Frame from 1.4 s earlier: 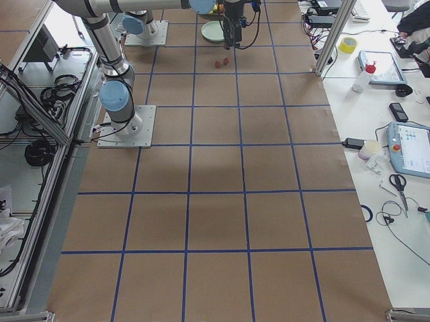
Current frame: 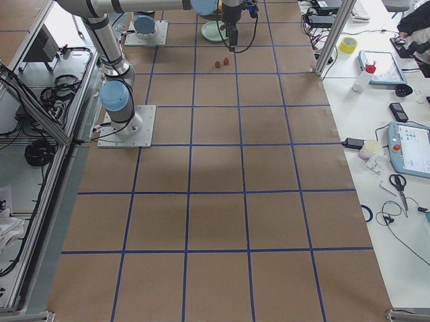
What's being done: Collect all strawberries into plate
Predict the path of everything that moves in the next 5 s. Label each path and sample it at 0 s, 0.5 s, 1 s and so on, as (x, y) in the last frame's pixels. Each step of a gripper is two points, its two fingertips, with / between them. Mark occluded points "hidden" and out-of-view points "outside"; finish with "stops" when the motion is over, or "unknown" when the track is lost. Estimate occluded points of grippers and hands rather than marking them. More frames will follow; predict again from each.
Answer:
red strawberry: (226, 61) (226, 61) (226, 61) (226, 61) (226, 61) (227, 60) (228, 59) hidden hidden hidden (208, 29)
robot's left gripper: (223, 21)/(225, 28) (230, 21)/(234, 28) (234, 37)/(241, 42) (230, 51)/(238, 57) (226, 58)/(232, 63) (226, 62)/(229, 64) (231, 57)/(233, 59) (234, 37)/(237, 40) (226, 21)/(227, 24) (221, 22)/(224, 28) (225, 28)/(231, 35)
robot's right gripper: (229, 38)/(233, 51) (235, 39)/(237, 53) (242, 33)/(244, 47) (237, 34)/(239, 47) (232, 36)/(235, 50) (231, 37)/(234, 50) (230, 37)/(233, 50) (229, 36)/(232, 49) (226, 36)/(228, 49) (223, 36)/(225, 49) (230, 36)/(233, 50)

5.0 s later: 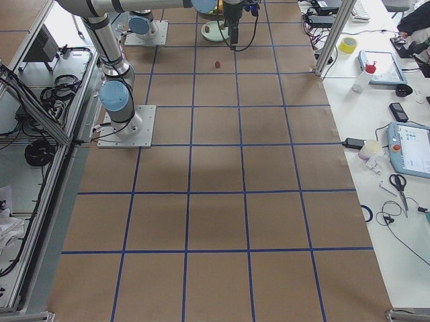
red strawberry: (218, 64) (218, 64) (218, 64) (218, 64) (218, 64) hidden hidden hidden (227, 32) stops
robot's left gripper: (225, 28)/(231, 35) (225, 46)/(233, 52) (219, 56)/(226, 63) (217, 62)/(222, 67) (220, 62)/(223, 64) (232, 35)/(234, 38) (227, 24)/(228, 27) (220, 23)/(222, 28) (230, 3)/(234, 12) outside outside

